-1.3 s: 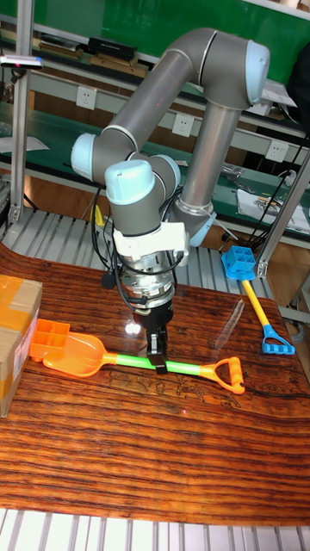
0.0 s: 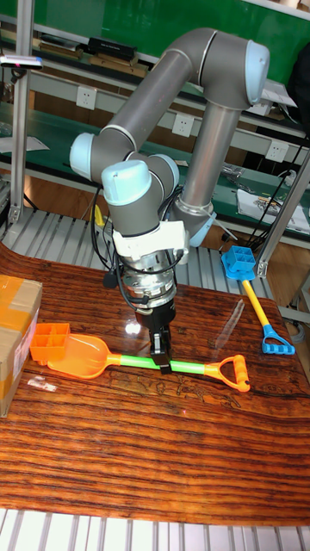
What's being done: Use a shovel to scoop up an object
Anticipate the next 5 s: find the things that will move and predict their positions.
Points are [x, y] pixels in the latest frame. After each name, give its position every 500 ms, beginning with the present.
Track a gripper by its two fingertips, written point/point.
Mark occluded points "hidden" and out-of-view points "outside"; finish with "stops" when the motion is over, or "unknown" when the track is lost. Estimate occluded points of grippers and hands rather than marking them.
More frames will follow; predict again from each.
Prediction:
orange toy shovel with green shaft: [145, 363] [142, 362] [139, 362] [136, 361] [137, 362] [137, 362] [137, 362] [140, 364] [146, 369] stops
orange toy building block: [50, 343] [49, 340] [48, 337] [47, 335] [47, 335] [48, 335] [48, 335] [49, 332] [52, 328] stops
black two-finger gripper: [166, 372]/[166, 364] [163, 372]/[163, 364] [160, 372]/[160, 364] [157, 372]/[157, 364] [157, 373]/[158, 364] [158, 374]/[158, 365] [157, 373]/[158, 364] [152, 374]/[153, 364] [144, 377]/[146, 365] [141, 379]/[144, 361] [137, 378]/[140, 360]

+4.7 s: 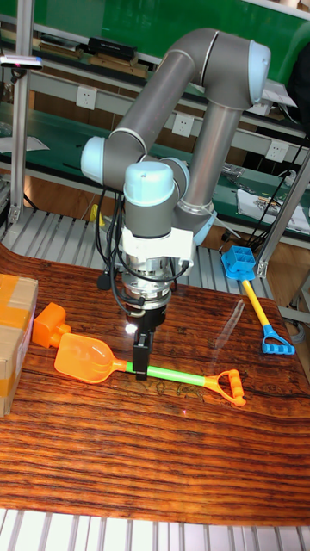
black two-finger gripper: [141, 379]/[144, 360] [134, 378]/[138, 359] [127, 376]/[131, 358] [122, 377]/[127, 358] [119, 379]/[124, 360] [115, 381]/[121, 361] [115, 381]/[121, 361] [116, 377]/[122, 358] [120, 369]/[125, 351] [124, 364]/[129, 347] [130, 365]/[136, 344]

